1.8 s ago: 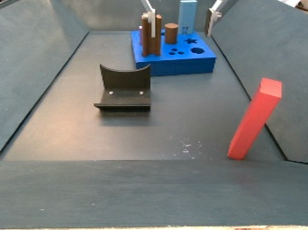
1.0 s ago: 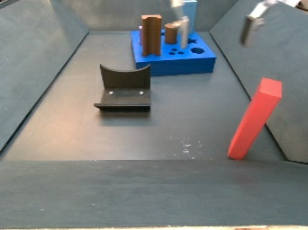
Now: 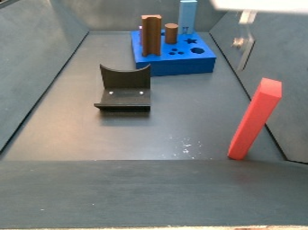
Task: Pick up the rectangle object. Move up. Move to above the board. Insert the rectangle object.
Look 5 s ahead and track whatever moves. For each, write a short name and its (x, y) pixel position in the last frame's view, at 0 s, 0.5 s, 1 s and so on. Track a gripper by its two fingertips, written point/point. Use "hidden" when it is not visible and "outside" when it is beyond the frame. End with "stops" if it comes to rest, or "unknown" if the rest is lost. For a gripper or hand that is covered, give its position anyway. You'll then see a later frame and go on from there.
red rectangular block: (255, 119) (255, 119) (255, 119) (254, 118) (250, 117) (249, 113) (249, 107) (256, 94) (263, 68) (269, 41) (254, 24)
gripper: (244, 66)/outside (231, 82)/(294, 92) (224, 89)/(284, 103) (223, 94)/(280, 109) (237, 101)/(262, 108) (239, 98)/(265, 104) (237, 96)/(262, 103) (246, 78)/(273, 85) (250, 50)/(280, 57) (263, 14)/(296, 21) outside

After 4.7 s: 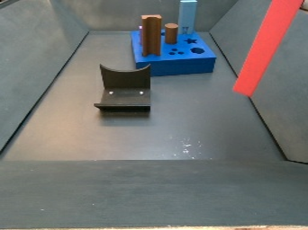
red rectangular block: (271, 31) (242, 20) (213, 8) (189, 2) hidden hidden (157, 0) (153, 1) (151, 3) (151, 5) (149, 7)
gripper: outside/(304, 5) outside outside outside outside outside outside outside outside outside outside

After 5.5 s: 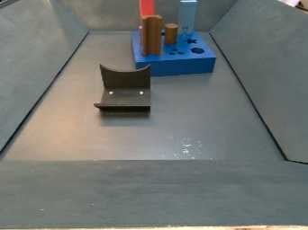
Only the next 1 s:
gripper: outside outside outside/(145, 0)

